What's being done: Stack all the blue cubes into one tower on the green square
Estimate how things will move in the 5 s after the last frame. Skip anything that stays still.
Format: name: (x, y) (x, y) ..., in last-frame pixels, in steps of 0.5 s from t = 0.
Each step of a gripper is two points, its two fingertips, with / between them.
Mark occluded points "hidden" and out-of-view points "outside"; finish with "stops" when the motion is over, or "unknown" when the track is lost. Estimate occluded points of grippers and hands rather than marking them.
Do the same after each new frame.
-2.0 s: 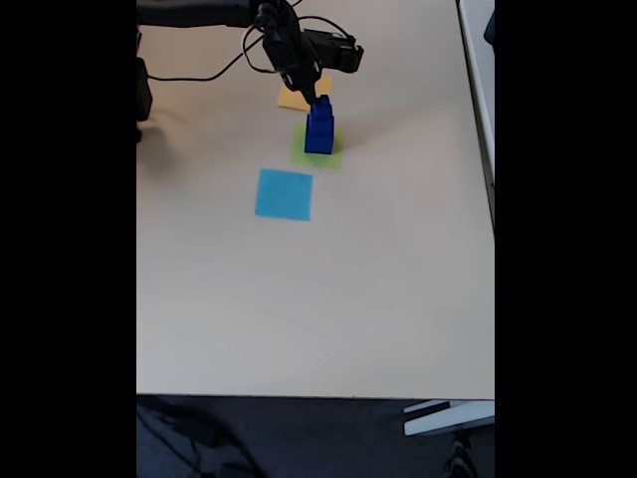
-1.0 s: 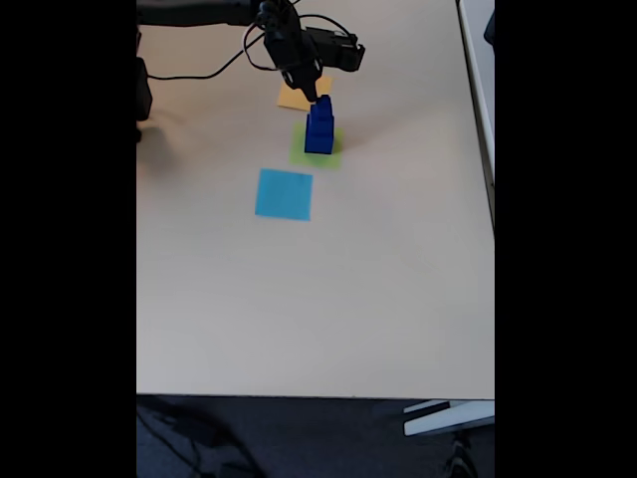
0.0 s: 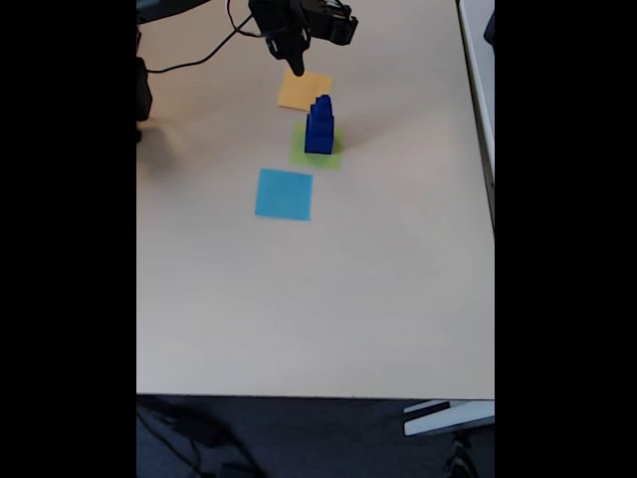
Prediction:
gripper: (302, 73)/(302, 73) (299, 82)/(299, 82) (310, 85)/(310, 85) (317, 85)/(317, 85) (321, 81)/(321, 81) (321, 81)/(321, 81) (322, 81)/(322, 81) (318, 72)/(318, 72) (301, 75)/(301, 75) stops

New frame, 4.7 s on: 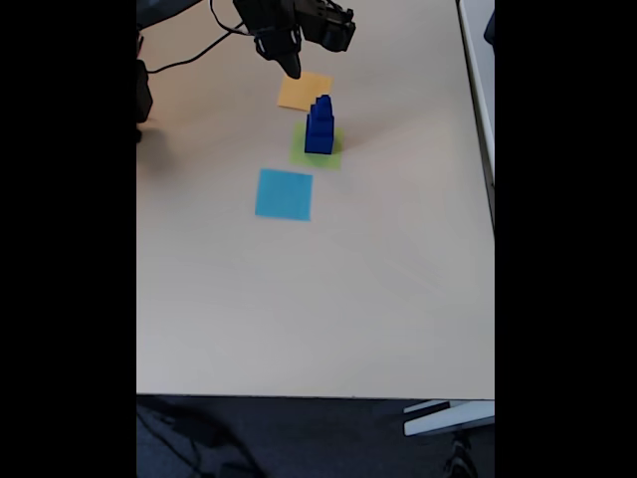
gripper: (301, 75)/(301, 75) (308, 78)/(308, 78) (312, 78)/(312, 78) (313, 78)/(313, 78) (293, 68)/(293, 68) (225, 58)/(225, 58) (199, 72)/(199, 72) (200, 95)/(200, 95) (201, 114)/(201, 114) (199, 130)/(199, 130) (193, 135)/(193, 135)

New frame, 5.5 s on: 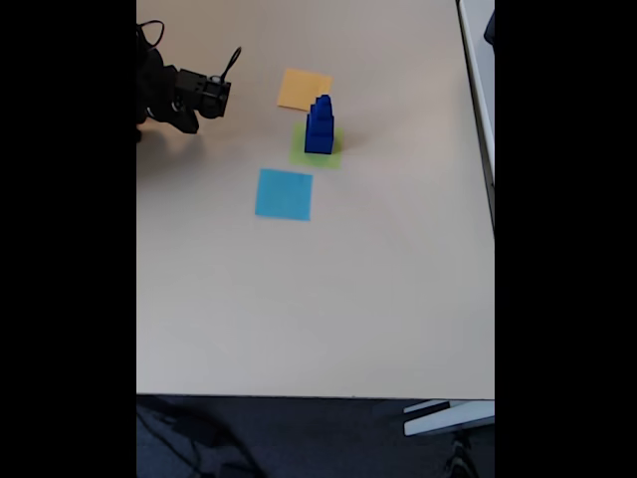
gripper: (194, 132)/(194, 132) (194, 132)/(194, 132) (194, 132)/(194, 132) (215, 127)/(215, 127) (227, 122)/(227, 122) stops

